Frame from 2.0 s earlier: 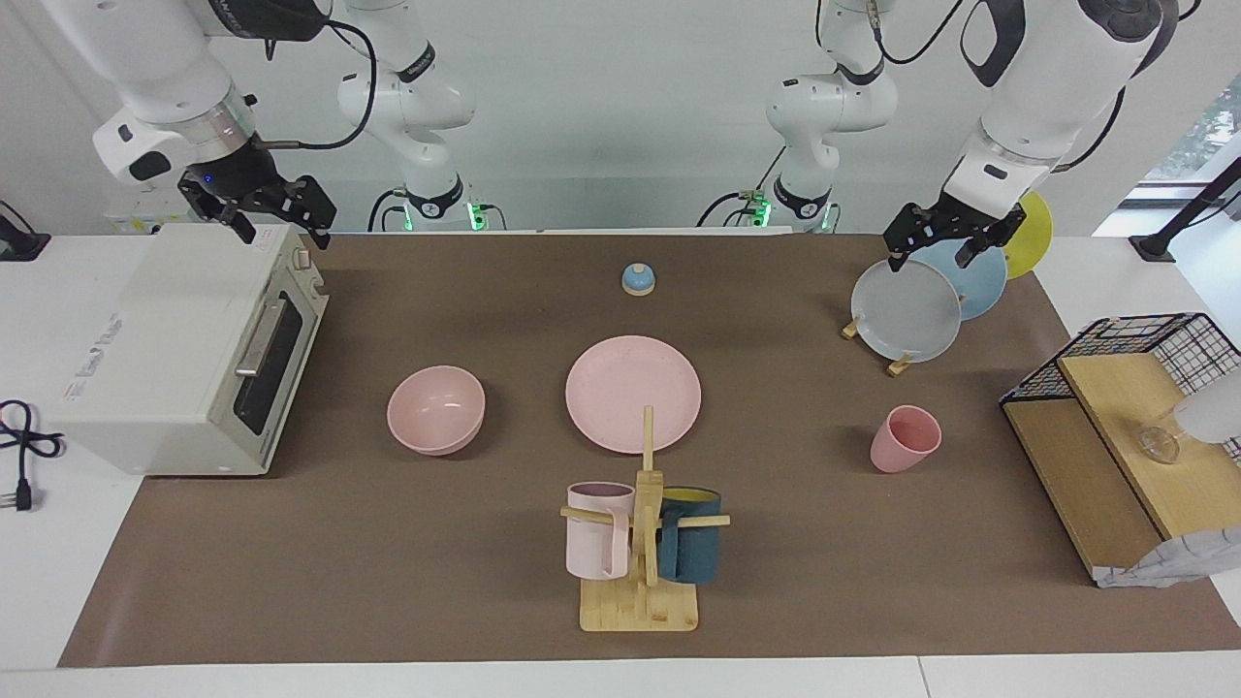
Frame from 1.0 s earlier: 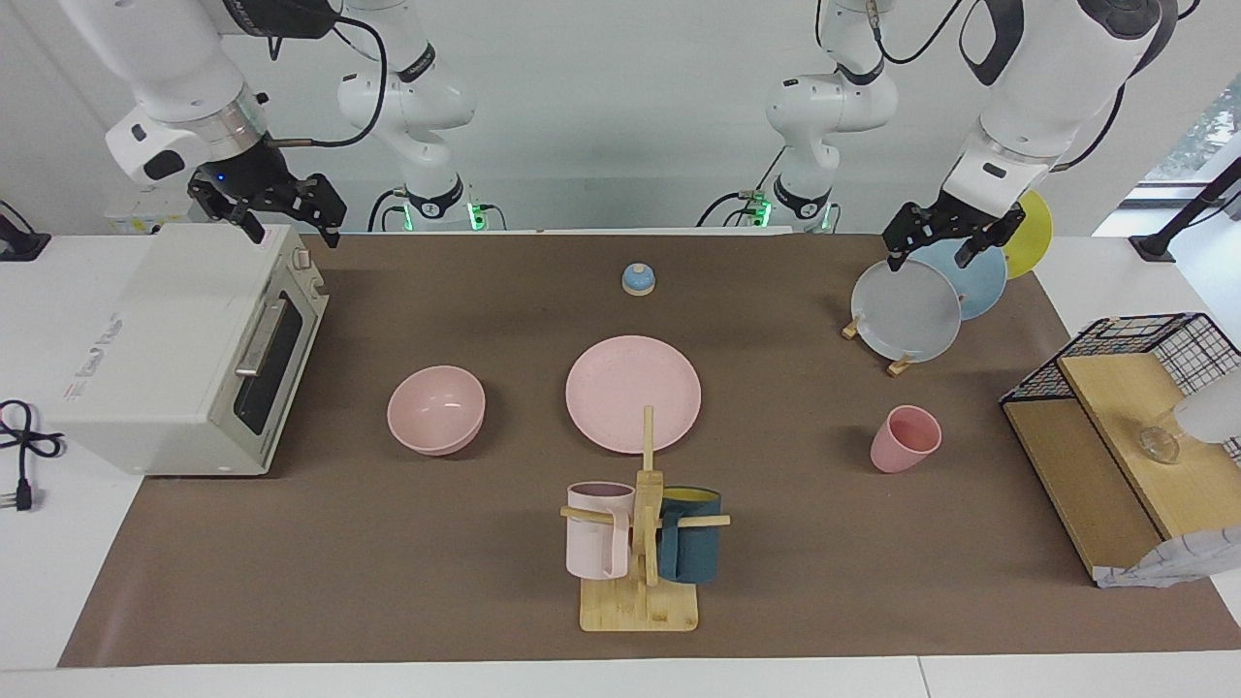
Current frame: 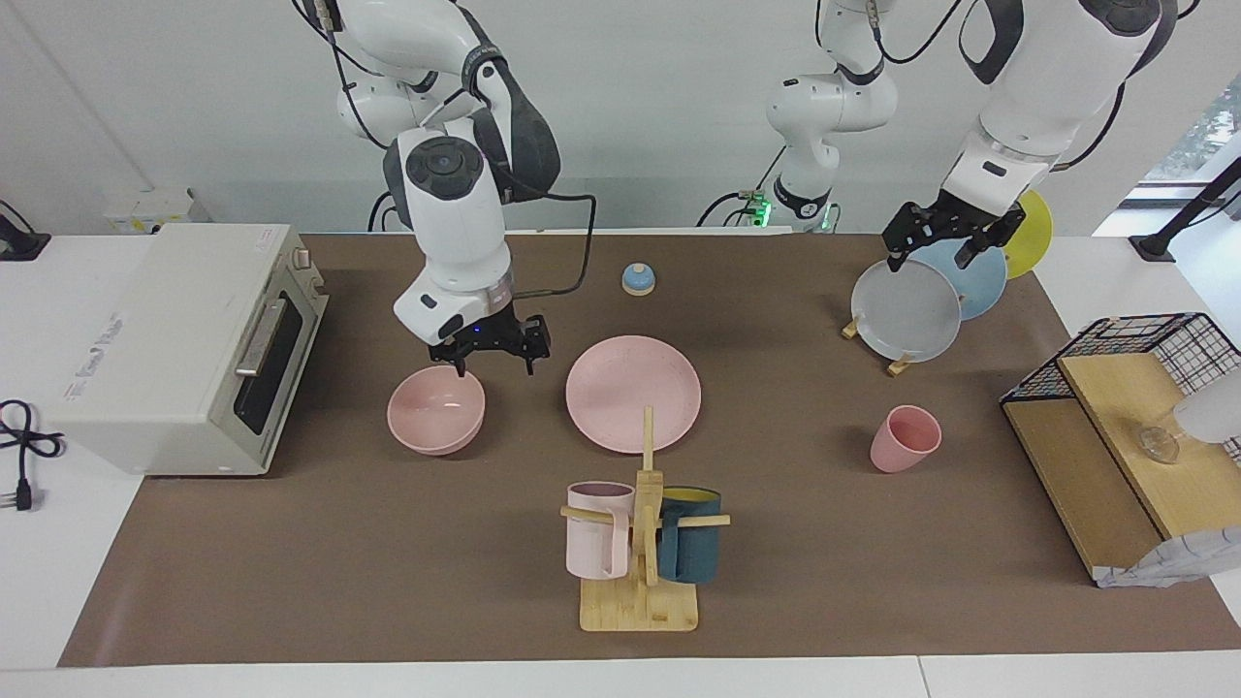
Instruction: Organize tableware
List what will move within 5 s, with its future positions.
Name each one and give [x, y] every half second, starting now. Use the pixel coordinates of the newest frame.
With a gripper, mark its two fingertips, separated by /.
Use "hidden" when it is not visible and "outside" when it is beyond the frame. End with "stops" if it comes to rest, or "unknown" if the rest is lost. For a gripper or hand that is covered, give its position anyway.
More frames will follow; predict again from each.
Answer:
pink bowl: [436, 409] [436, 409] [436, 409] [436, 409] [439, 401] [446, 381] [500, 356] [597, 357] [637, 366] [633, 376] [634, 378]
robot's left gripper: [897, 268]/[959, 264] [895, 268]/[957, 264] [894, 269]/[957, 266] [896, 274]/[958, 271] [897, 279]/[959, 276] [897, 279]/[959, 276] [898, 308]/[959, 305] [888, 418]/[945, 415] [870, 443]/[925, 441] [869, 436]/[920, 433] [871, 441]/[896, 440]
robot's right gripper: [464, 371]/[527, 369] [464, 392]/[521, 391] [449, 392]/[502, 393] [460, 394]/[501, 394] [472, 393]/[491, 393] [490, 378]/[493, 378] [534, 351]/[537, 351] [656, 363]/[659, 363] [672, 373]/[675, 373] [673, 386]/[676, 386] [669, 386]/[679, 387]

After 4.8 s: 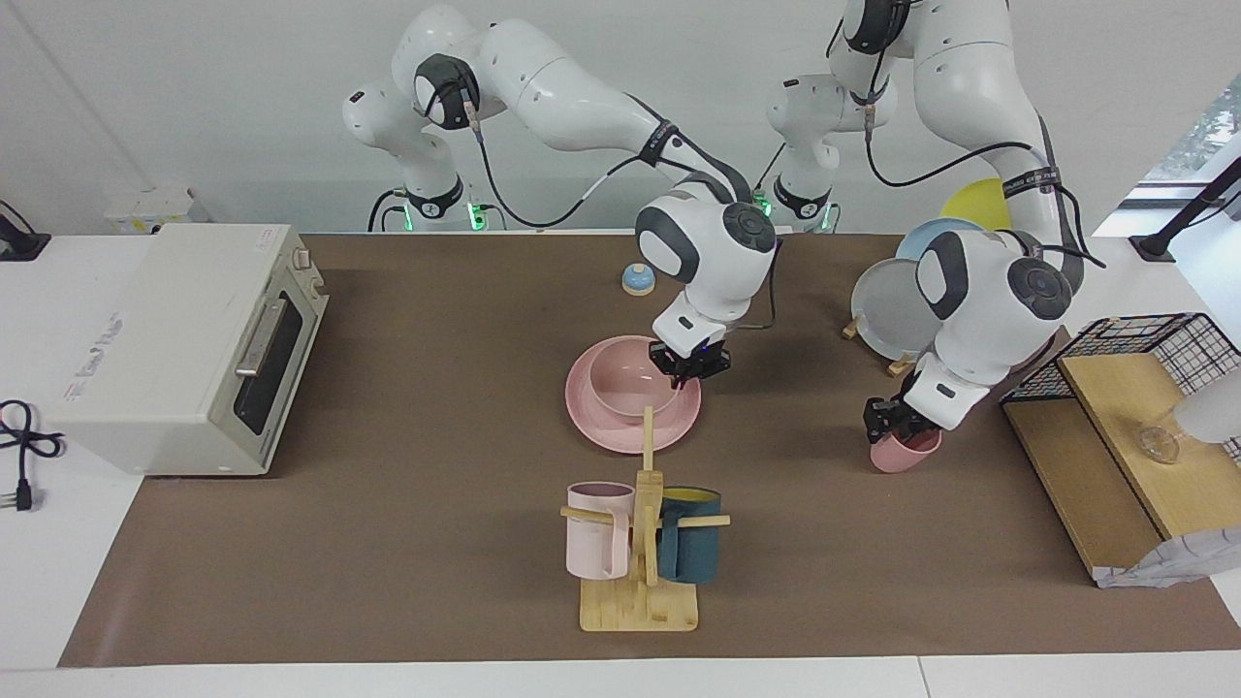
pink handleless cup: [904, 438] [905, 412] [881, 384] [766, 347] [651, 311] [634, 336] [634, 354] [632, 362] stops
robot's left gripper: [873, 441]/[902, 440] [885, 438]/[888, 438] [870, 378]/[873, 377] [718, 327]/[721, 326] [623, 314]/[626, 313] [607, 345]/[610, 344] [610, 357]/[612, 357] [607, 370]/[615, 368] [590, 371]/[641, 360] [686, 338]/[743, 325] [860, 290]/[922, 283]
robot's right gripper: [673, 386]/[677, 386] [646, 372]/[683, 378] [557, 344]/[620, 353] [419, 332]/[487, 339] [291, 274]/[361, 279] [210, 232]/[278, 242] [201, 225]/[269, 235] [210, 230]/[279, 239] [226, 236]/[295, 243] stops

